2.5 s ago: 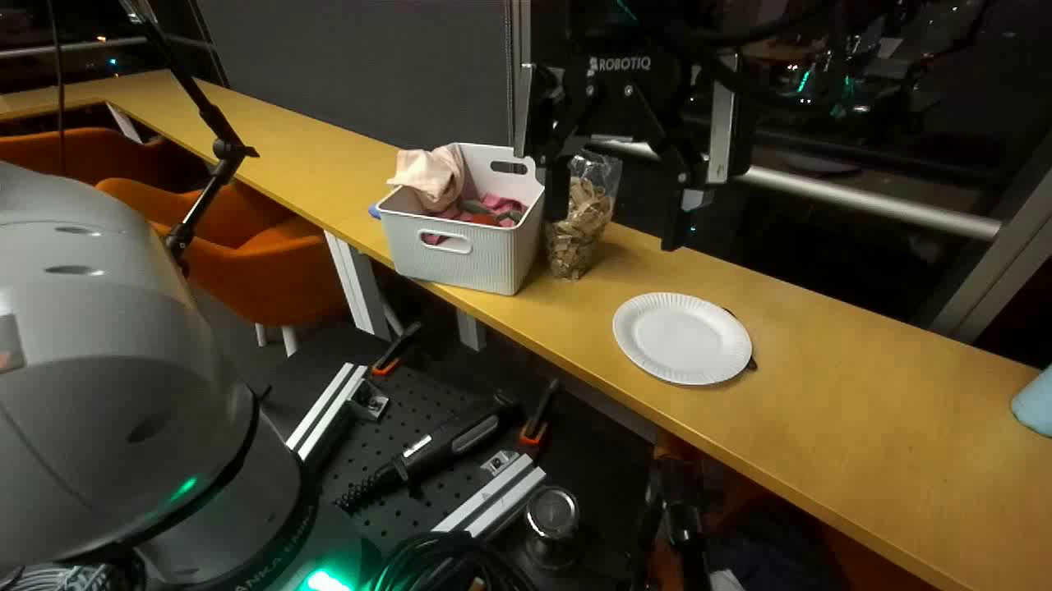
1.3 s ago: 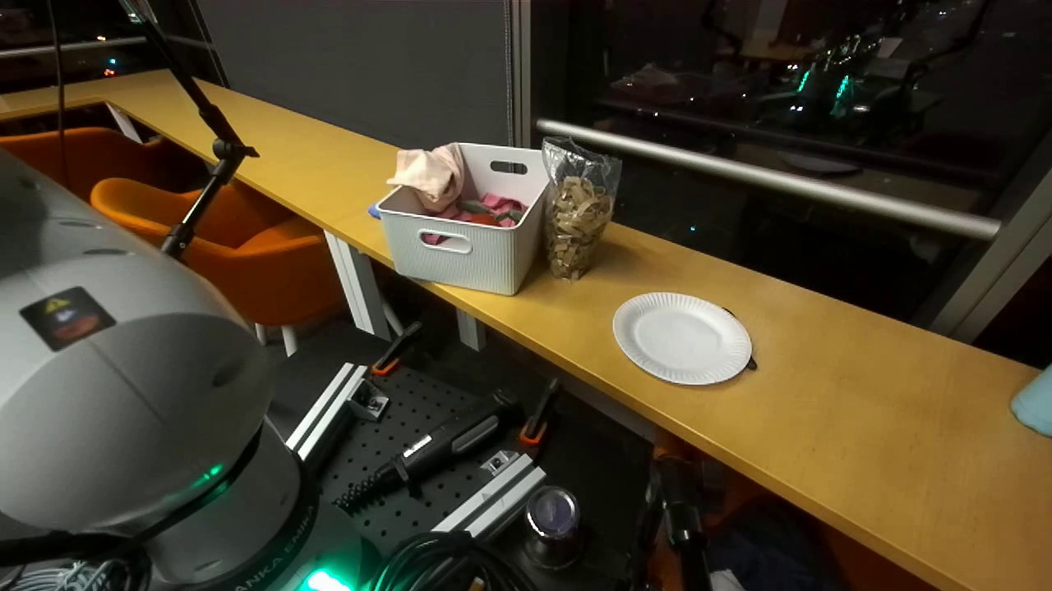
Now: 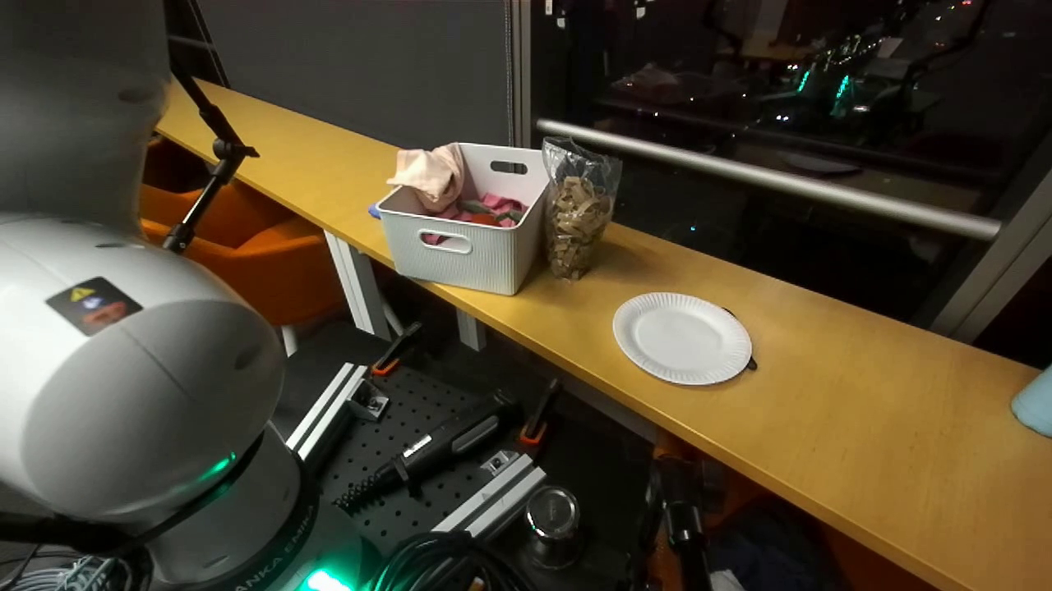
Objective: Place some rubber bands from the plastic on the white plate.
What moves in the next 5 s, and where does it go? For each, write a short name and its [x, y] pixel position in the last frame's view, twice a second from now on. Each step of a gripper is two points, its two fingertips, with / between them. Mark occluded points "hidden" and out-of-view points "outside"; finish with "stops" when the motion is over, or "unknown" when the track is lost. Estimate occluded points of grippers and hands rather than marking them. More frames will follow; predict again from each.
gripper: [635, 39]/[576, 47] [648, 35]/[590, 41] [612, 92]/[563, 92] [603, 121]/[558, 120] [586, 134]/[558, 130] [575, 156]/[572, 155] [569, 179]/[569, 179] [573, 190]/[572, 189] [578, 194]/[570, 191] [596, 205]/[568, 198] [585, 210]/[557, 205]

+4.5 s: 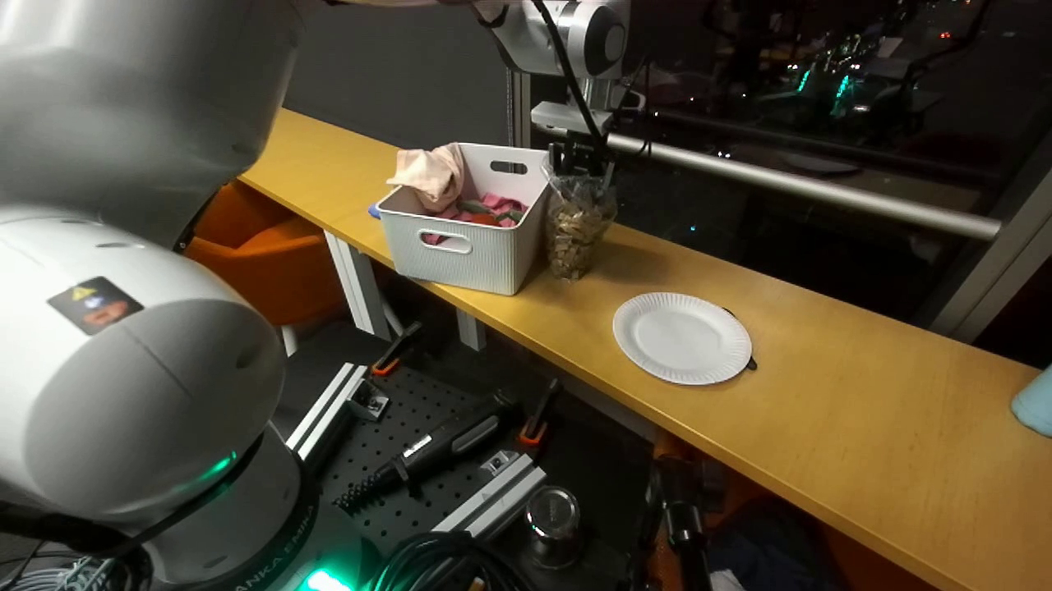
clump of tan rubber bands: [577, 200] [572, 206] [576, 202] [580, 198] [587, 187] [598, 170] [613, 156] [630, 154] [641, 191] [651, 230] [661, 269]
gripper: [596, 206]/[567, 198] [585, 210]/[557, 205] [577, 213]/[569, 212] [582, 211]/[580, 211] [591, 191]/[589, 191] [602, 171]/[600, 171] [619, 153]/[617, 152] [634, 149]/[632, 148] [643, 183]/[641, 182] [656, 228]/[654, 226] [662, 270]/[661, 269]

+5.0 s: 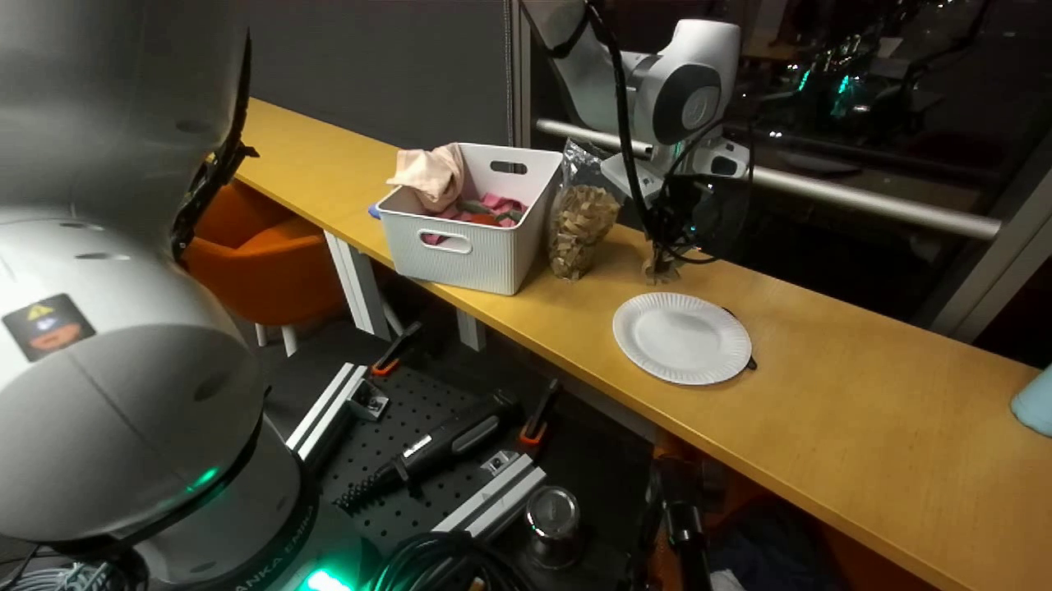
clump of tan rubber bands: [661, 269] [664, 289] [664, 314] [662, 333] stops
gripper: [662, 270]/[661, 269] [664, 287]/[663, 286] [673, 291]/[669, 285] [681, 289]/[673, 273] [713, 218]/[699, 197] [688, 103]/[676, 92] [620, 107]/[620, 107] [604, 128]/[604, 128] [595, 153]/[595, 153] [591, 174]/[591, 174] [593, 192]/[585, 186]

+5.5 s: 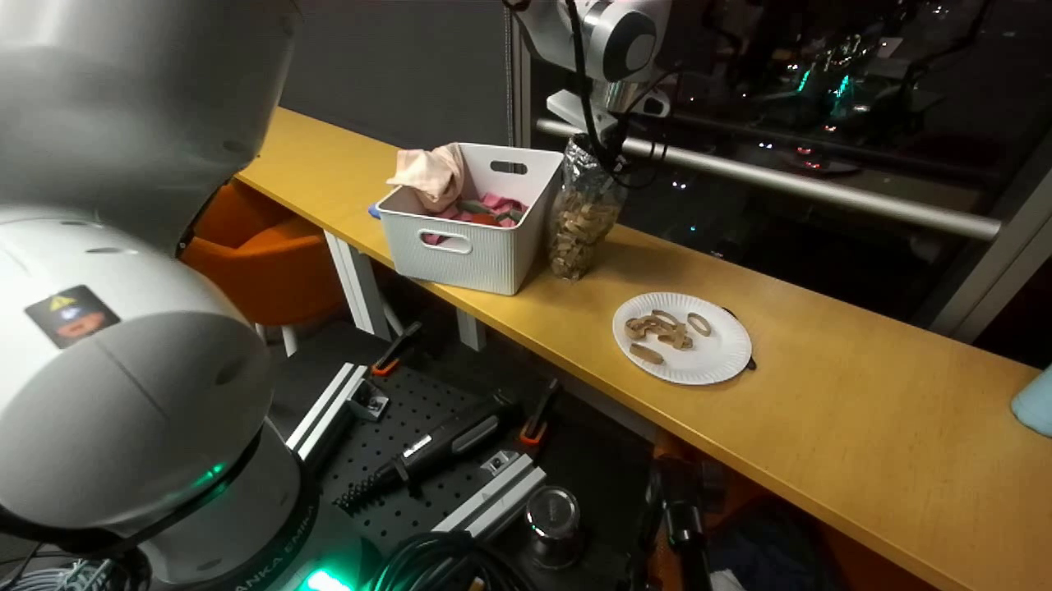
clear plastic bag of rubber bands: [587, 210] [585, 211] [583, 213] [584, 213] [588, 213] [590, 214] [595, 212] [600, 209] [602, 208] stops
clump of tan rubber bands: [590, 204] [588, 205] [586, 207] [588, 207] [593, 204] [597, 201] [608, 187] [621, 170] [636, 161] [655, 175] [670, 213]
gripper: [598, 203]/[582, 192] [588, 213]/[569, 201] [583, 222]/[564, 210] [588, 222]/[571, 213] [598, 217]/[580, 207] [593, 220]/[582, 215] [598, 209]/[597, 209] [620, 185]/[619, 185] [637, 169]/[636, 169] [657, 169]/[656, 168] [666, 221]/[665, 221]

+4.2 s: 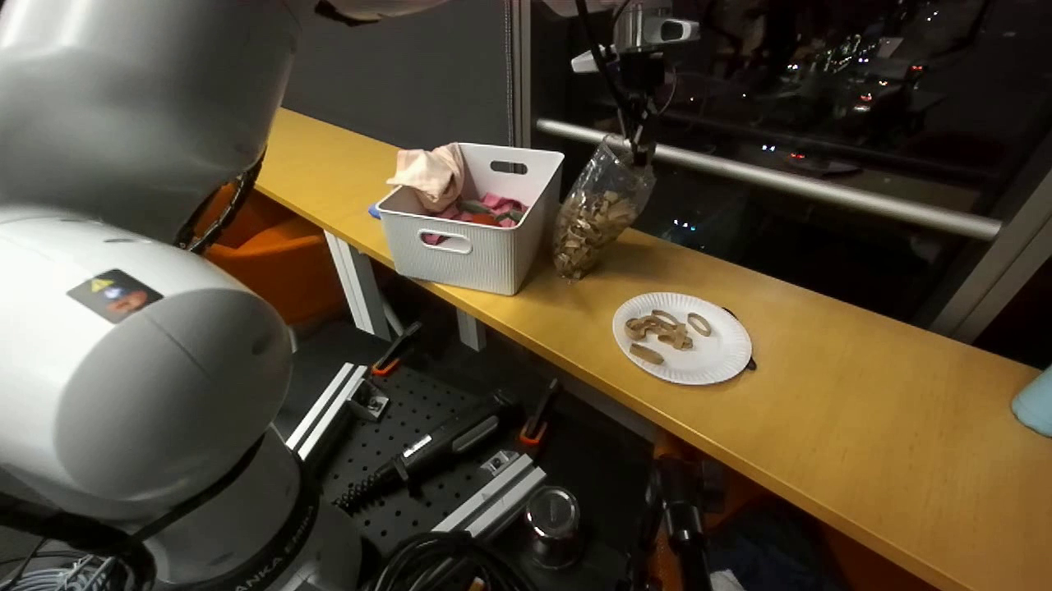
clear plastic bag of rubber bands: [602, 209] [605, 210] [611, 215] [624, 226] [643, 241] stops
clump of tan rubber bands: [641, 163] [664, 184] [673, 233] [675, 273] [664, 288] [656, 303] stops
gripper: [642, 165]/[641, 165] [665, 181]/[664, 181] [671, 250]/[670, 249] [680, 269]/[679, 267] [655, 284]/[654, 282] [652, 304]/[646, 290] [665, 307]/[652, 277] [716, 276]/[699, 239] [711, 223]/[697, 187] [684, 221]/[671, 191] [696, 230]/[682, 205]

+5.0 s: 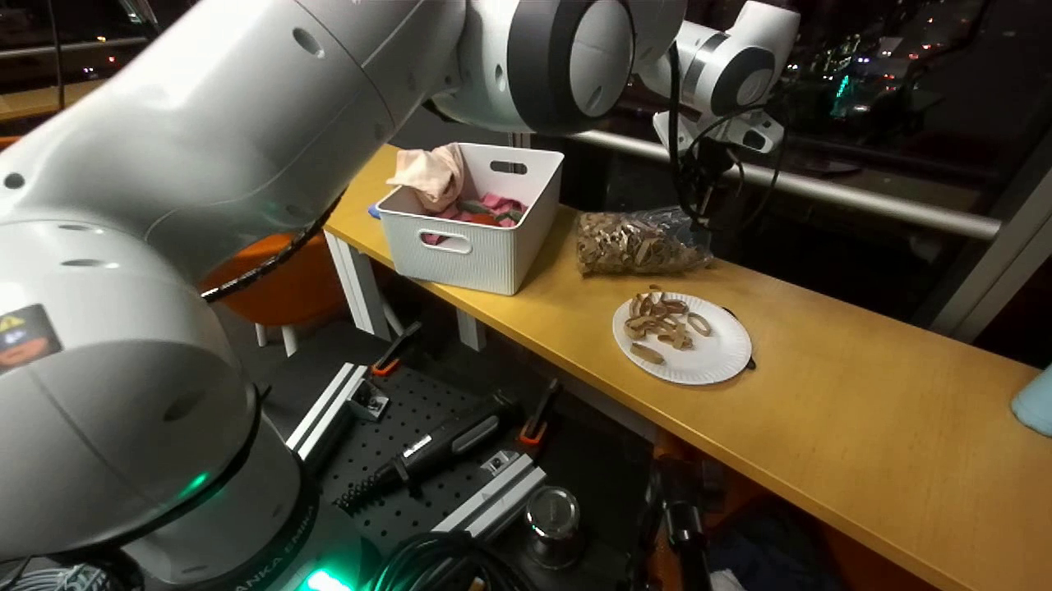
clear plastic bag of rubber bands: [643, 241] [643, 241] [643, 241] [641, 242] [639, 243] [638, 243] [639, 236] [638, 222] [626, 209] [601, 209] [585, 199]
gripper: [696, 230]/[682, 205] [695, 230]/[682, 206] [692, 241]/[678, 218] [689, 240]/[682, 228] [685, 235]/[684, 235] [682, 233]/[681, 233] [684, 212]/[684, 212] [679, 174]/[679, 174] [634, 159]/[634, 159] [597, 158]/[597, 158] [577, 152]/[577, 152]

